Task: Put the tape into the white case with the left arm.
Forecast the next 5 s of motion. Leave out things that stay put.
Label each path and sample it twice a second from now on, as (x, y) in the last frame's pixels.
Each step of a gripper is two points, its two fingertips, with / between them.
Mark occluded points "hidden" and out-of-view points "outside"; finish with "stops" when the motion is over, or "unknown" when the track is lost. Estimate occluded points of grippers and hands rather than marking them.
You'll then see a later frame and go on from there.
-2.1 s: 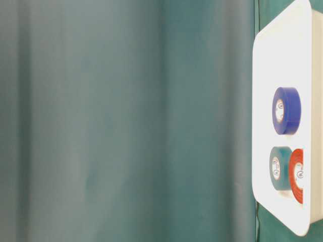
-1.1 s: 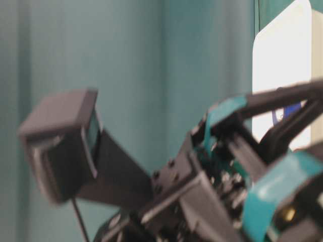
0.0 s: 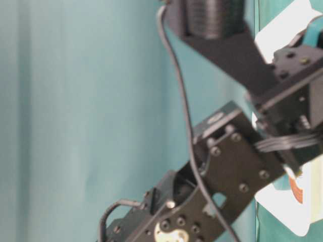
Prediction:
black tape roll: hidden hidden hidden hidden (322, 68) (308, 81) (290, 99) (272, 116) (292, 119) (301, 120) (301, 120)
black and teal gripper: outside outside outside outside (322, 63)/(319, 59) (307, 77)/(302, 73) (286, 95)/(281, 92) (266, 113)/(259, 111) (277, 119)/(256, 115) (275, 145)/(249, 135) (269, 204)/(243, 185)

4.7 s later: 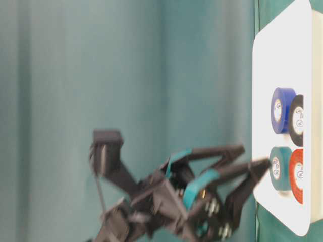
black and teal gripper: (270, 162)/(244, 149) (268, 235)/(243, 212) outside outside outside outside outside (314, 219)/(288, 195) (322, 156)/(311, 131) outside outside

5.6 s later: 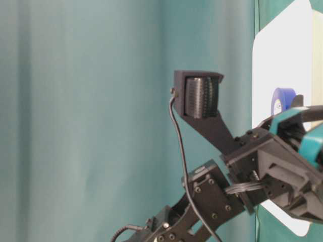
white tape roll: hidden hidden hidden (286, 85) (278, 73) (276, 66) (286, 67) (294, 68) stops
black and teal gripper: outside outside outside (308, 82)/(282, 80) (296, 67)/(275, 67) (291, 64)/(270, 63) (286, 90)/(261, 85) (283, 123)/(254, 114) (288, 208)/(259, 188) (288, 241)/(260, 235) outside

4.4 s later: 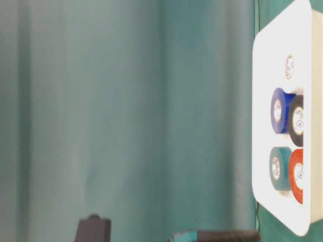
yellow tape roll: hidden hidden hidden hidden hidden hidden hidden hidden (304, 238) (284, 178) (280, 125)
black and teal gripper: (288, 241)/(260, 235) outside outside outside outside outside outside outside outside (277, 178)/(266, 169) (272, 129)/(260, 125)

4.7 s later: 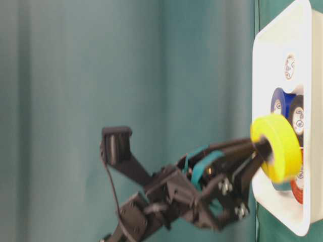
yellow tape roll: (276, 148) (282, 113) (288, 79) (294, 52) stops
black and teal gripper: (270, 147)/(259, 142) (273, 119)/(260, 117) (277, 91)/(261, 92) (276, 73)/(260, 75) (258, 108)/(240, 109) (244, 140)/(224, 139) outside outside outside outside outside

